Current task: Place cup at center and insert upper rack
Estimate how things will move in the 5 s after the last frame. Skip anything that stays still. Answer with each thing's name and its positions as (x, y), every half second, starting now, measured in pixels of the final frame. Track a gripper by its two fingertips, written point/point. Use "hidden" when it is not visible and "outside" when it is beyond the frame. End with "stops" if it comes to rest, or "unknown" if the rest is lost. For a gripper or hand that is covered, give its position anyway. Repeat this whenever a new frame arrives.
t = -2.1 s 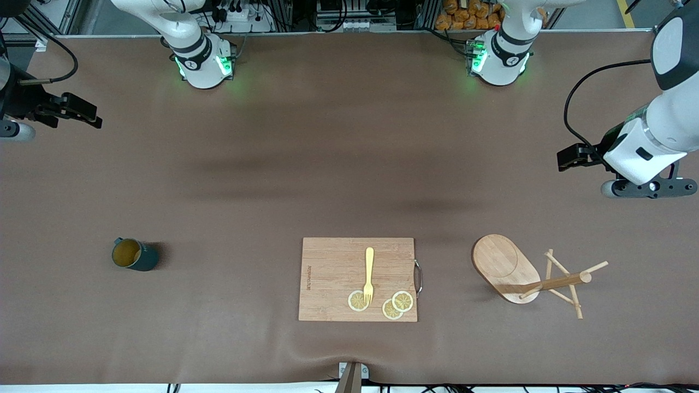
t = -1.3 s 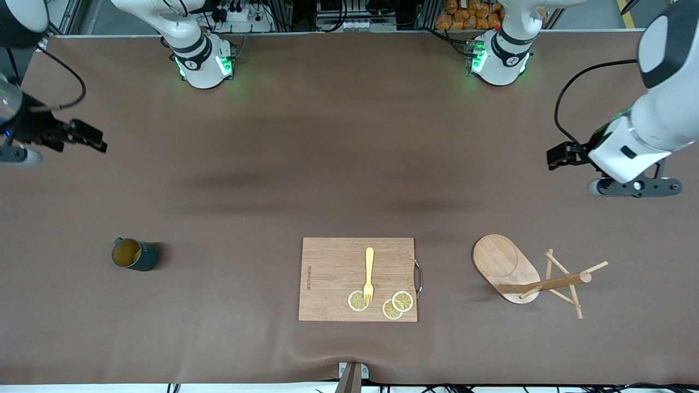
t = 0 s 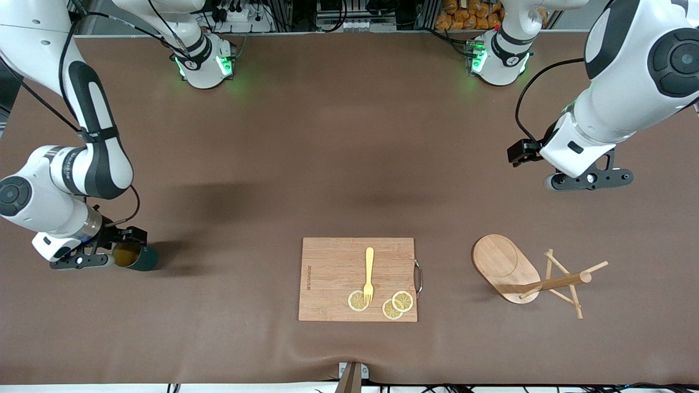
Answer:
dark teal mug: (134, 254) (134, 254) (134, 254) (135, 255) (142, 260) (179, 257) (249, 230) (323, 190) (358, 157) (365, 144) (367, 141)
robot's left gripper: (516, 163)/(558, 160) (526, 166)/(569, 163) (526, 172)/(569, 170) (523, 181)/(565, 180) (550, 185)/(592, 184) stops
robot's right gripper: (111, 246)/(143, 243) (117, 253)/(149, 250) (127, 255)/(156, 251) (142, 255)/(148, 254) (147, 257)/(149, 257) (181, 259)/(182, 258) (261, 226)/(263, 225) (323, 187)/(325, 186) (370, 148)/(371, 148) (379, 135)/(380, 135) (379, 136)/(380, 136)

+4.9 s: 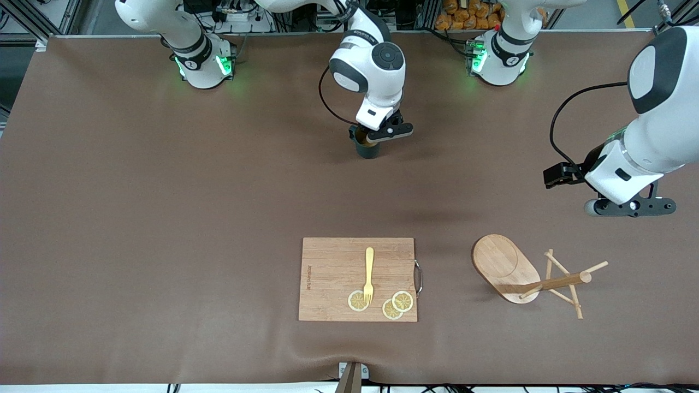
robot's left gripper: (549, 185)/(590, 184) (549, 185)/(590, 184) (549, 185)/(591, 184) (549, 185)/(591, 184) (550, 185)/(592, 184) (542, 180)/(586, 182) (519, 162)/(565, 173) (476, 140)/(522, 139) (426, 118)/(466, 104) (391, 95)/(427, 77) (370, 77)/(405, 60)
robot's right gripper: (379, 136)/(381, 135) (377, 138)/(381, 137) (372, 140)/(393, 137) (359, 147)/(389, 145) (288, 145)/(326, 147) (181, 139)/(222, 144) (85, 157)/(127, 157) (36, 157)/(78, 154) (13, 157)/(55, 149) (13, 158)/(55, 149) (21, 159)/(62, 150)

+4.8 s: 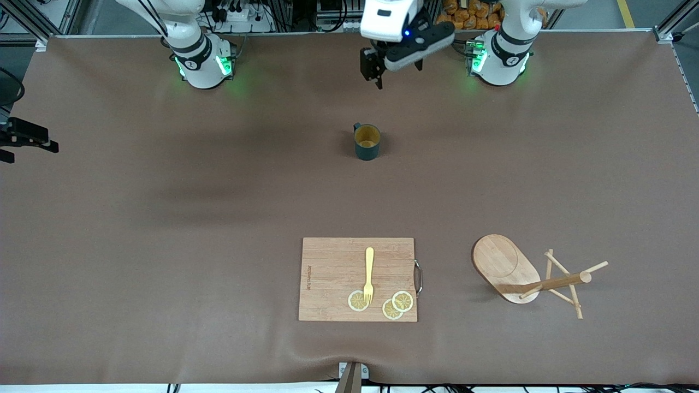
dark teal mug: (367, 142) (367, 142) (367, 142) (367, 142) (367, 142) (367, 142) (367, 142) (368, 144) (370, 145) (366, 145) (350, 140)
robot's left gripper: (380, 86)/(416, 69) (360, 74)/(393, 55) (340, 82)/(368, 65) (336, 101)/(361, 83) (343, 114)/(364, 97) (340, 126)/(362, 109) (345, 132)/(365, 115) (352, 139)/(367, 127) (359, 137)/(363, 133) (357, 136)/(361, 133) (337, 129)/(342, 126)
robot's right gripper: (15, 159)/(57, 149) (32, 158)/(73, 154) (44, 158)/(85, 155) (52, 159)/(93, 155) (55, 159)/(96, 155) stops

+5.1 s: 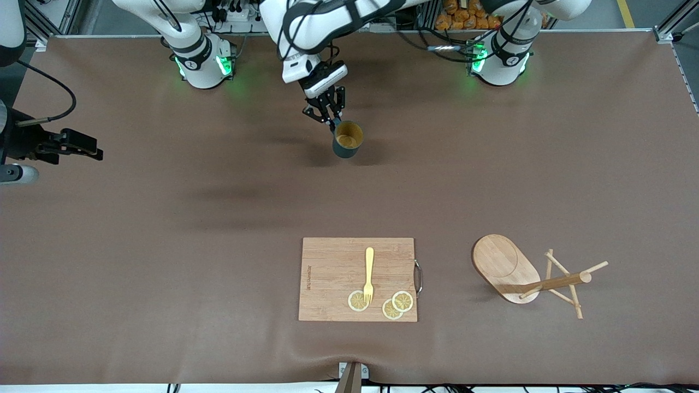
dark teal mug: (347, 139) (358, 153) (398, 171) (438, 189) (491, 199) (506, 211) (515, 221) (523, 230) (531, 240) (538, 244) (545, 249)
robot's left gripper: (334, 129)/(340, 125) (345, 141)/(350, 136) (386, 157)/(392, 152) (440, 179)/(444, 172) (501, 189)/(503, 183) (524, 204)/(523, 197) (543, 219)/(542, 211) (551, 230)/(549, 223) (551, 234)/(549, 228) (559, 239)/(557, 233) (565, 242)/(563, 236)

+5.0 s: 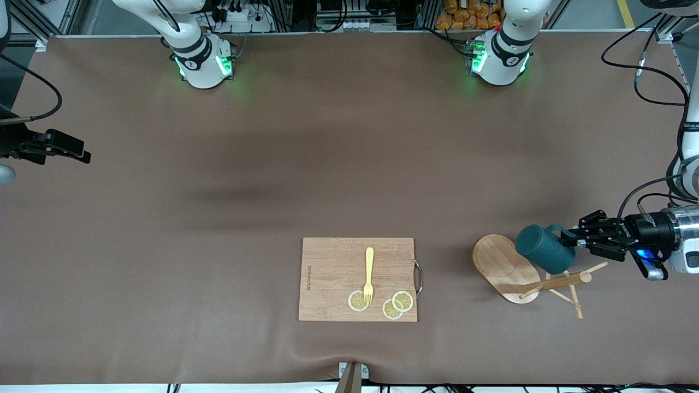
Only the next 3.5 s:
robot's left gripper: (565, 242)/(563, 236) (568, 244)/(565, 236) (580, 251)/(570, 230) (593, 248)/(584, 222) (592, 222)/(596, 200) (580, 184)/(608, 170) (565, 141)/(605, 134) (554, 134)/(599, 129)

